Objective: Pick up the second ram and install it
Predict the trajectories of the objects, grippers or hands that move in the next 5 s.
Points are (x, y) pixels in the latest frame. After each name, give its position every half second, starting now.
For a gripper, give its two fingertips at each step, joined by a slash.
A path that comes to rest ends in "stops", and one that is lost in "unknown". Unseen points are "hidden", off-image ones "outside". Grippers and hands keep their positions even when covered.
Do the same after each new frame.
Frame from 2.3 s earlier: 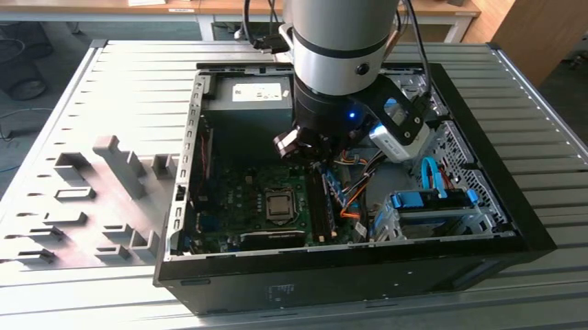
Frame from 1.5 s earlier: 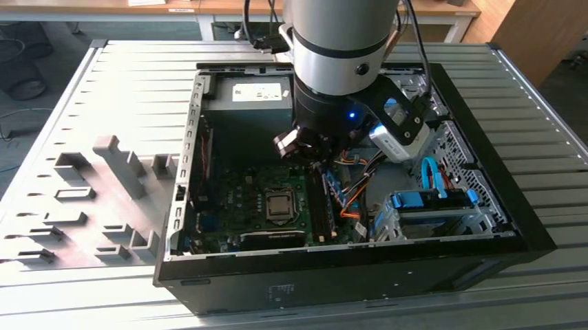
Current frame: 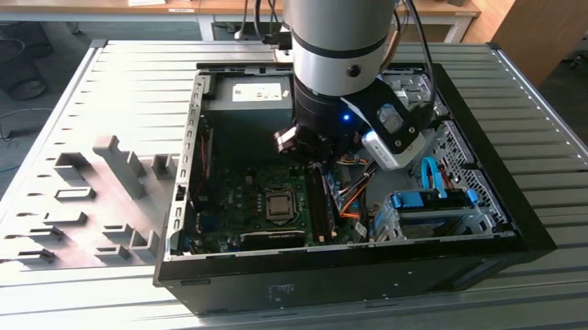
blue RAM stick: (322, 168) (323, 168) (323, 168) (323, 169) (321, 170) (318, 172) (314, 173) (314, 174) stops
gripper: (331, 169)/(328, 170) (332, 170)/(329, 171) (332, 171)/(330, 171) (333, 171)/(330, 171) (329, 172)/(326, 172) (321, 173)/(318, 173) stops

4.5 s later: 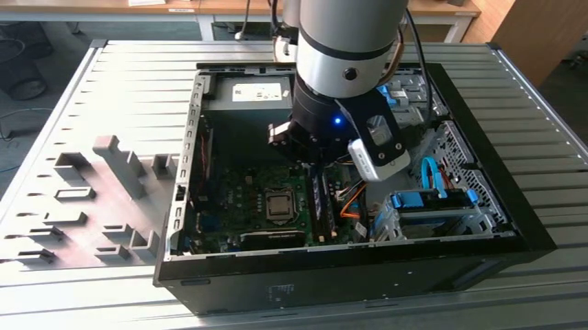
blue RAM stick: (315, 175) (315, 178) (316, 181) (316, 183) (316, 185) (315, 187) (315, 188) (315, 190) stops
gripper: (320, 174)/(317, 174) (322, 176)/(319, 176) (322, 178)/(319, 178) (322, 180)/(319, 180) (321, 181)/(319, 181) (321, 183)/(319, 183) (321, 184)/(318, 184) (321, 185)/(318, 186) stops

